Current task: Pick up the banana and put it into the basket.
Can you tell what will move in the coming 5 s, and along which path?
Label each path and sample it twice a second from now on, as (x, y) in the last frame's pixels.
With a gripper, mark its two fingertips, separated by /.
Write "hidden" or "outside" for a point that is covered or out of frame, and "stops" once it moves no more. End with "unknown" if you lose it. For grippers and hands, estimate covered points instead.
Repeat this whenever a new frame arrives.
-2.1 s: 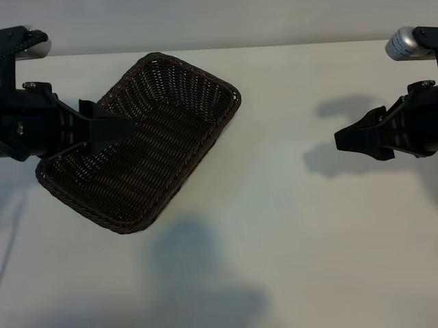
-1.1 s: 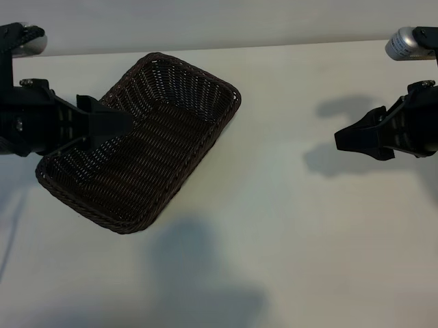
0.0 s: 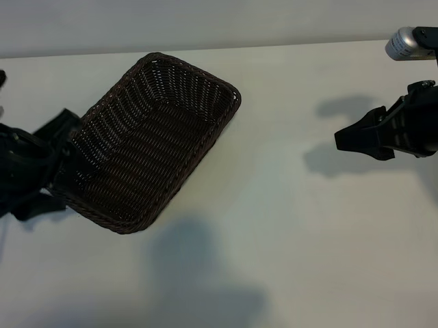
dark brown wicker basket: (139, 143) (139, 143) (139, 143) (139, 143) (143, 140) (149, 135) (163, 124) (179, 123) (200, 130) (226, 134) (245, 142)
robot's left gripper: (60, 195)/(87, 164) (63, 218)/(90, 187) (73, 220)/(98, 192) (83, 220)/(106, 194) (92, 209)/(99, 201) (93, 206)/(99, 199) (91, 185)/(98, 178) (93, 152)/(101, 146) (102, 153)/(110, 151) (138, 144)/(146, 142) (162, 153)/(169, 151)

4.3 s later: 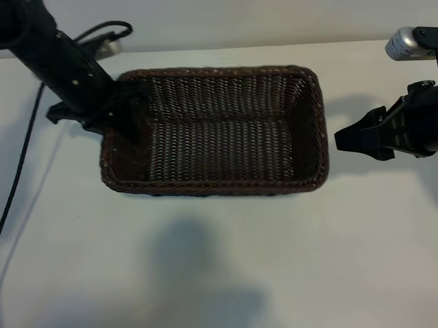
dark brown wicker basket: (215, 131) (244, 141) (246, 145) stops
robot's left gripper: (125, 138)/(133, 136) (159, 148)/(167, 147) (163, 152)/(171, 151) (162, 154)/(176, 150) (149, 160)/(177, 155) (122, 140)/(153, 137) (47, 71)/(84, 79) outside/(3, 75) outside outside outside

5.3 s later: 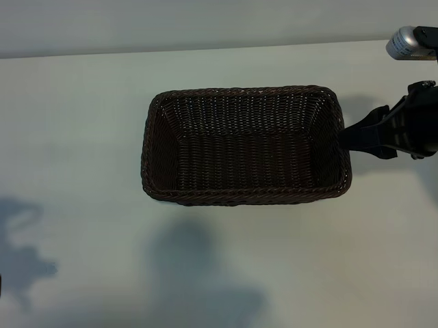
yellow banana: hidden hidden hidden (430, 127) (430, 127) (430, 127) (430, 127) (430, 127) (430, 127) (428, 127) (432, 95)
robot's right gripper: (343, 141)/(366, 137) (345, 137)/(367, 133) (350, 121)/(373, 119) (351, 78)/(379, 75) (423, 91)/outside outside outside outside outside outside outside

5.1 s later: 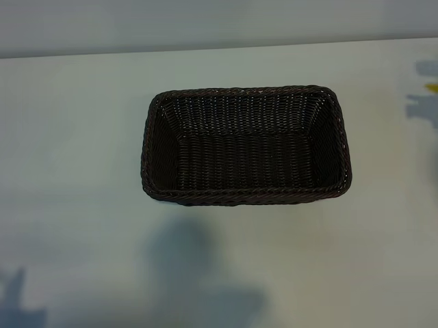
yellow banana: (433, 88) (428, 74) (376, 102) (321, 132) (294, 131) (268, 130) (251, 141) (251, 159) (250, 164) stops
robot's right gripper: outside outside (383, 118)/(409, 114) (312, 132)/(333, 121) (270, 118)/(284, 97) (252, 132)/(264, 112) (248, 132)/(261, 111) (251, 145)/(271, 116) (258, 130)/(279, 103) (283, 93)/(309, 69) (375, 74)/(411, 64)

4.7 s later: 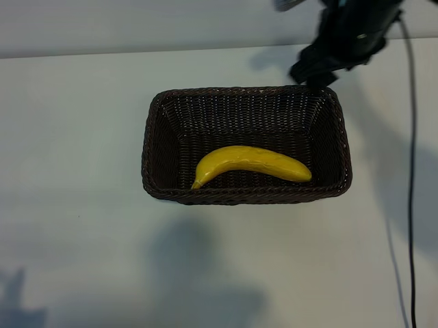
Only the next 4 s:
robot's right gripper: (308, 88)/(338, 68) (422, 70)/outside outside outside outside outside outside outside outside

